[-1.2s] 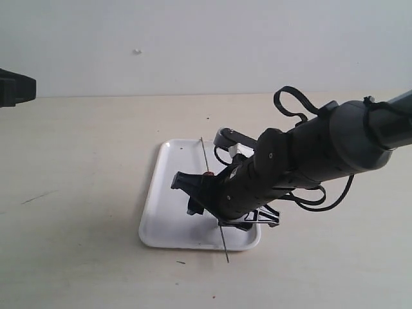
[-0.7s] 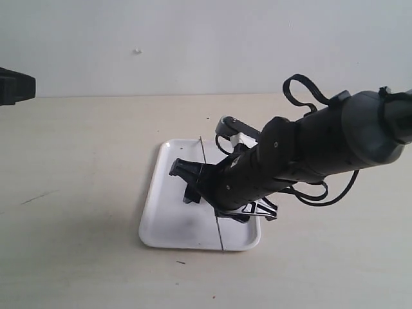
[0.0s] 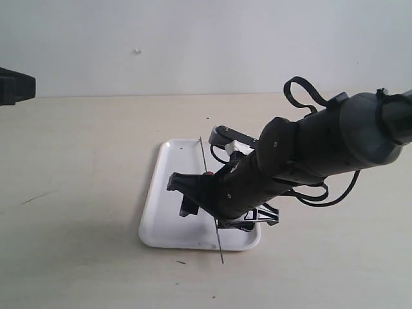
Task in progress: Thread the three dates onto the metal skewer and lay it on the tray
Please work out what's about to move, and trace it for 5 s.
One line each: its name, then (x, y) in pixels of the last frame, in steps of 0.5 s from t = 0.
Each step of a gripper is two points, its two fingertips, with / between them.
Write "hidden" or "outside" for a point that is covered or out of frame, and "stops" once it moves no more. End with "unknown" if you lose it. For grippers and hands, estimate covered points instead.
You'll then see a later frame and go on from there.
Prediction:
robot's left gripper: (34, 87)/(35, 87) (22, 92)/(23, 92) outside outside outside outside outside outside outside outside outside
robot's right gripper: (180, 208)/(218, 221) (194, 160)/(196, 160) (258, 162)/(258, 162) (279, 129)/(279, 129) (310, 104)/(310, 104) outside outside stops

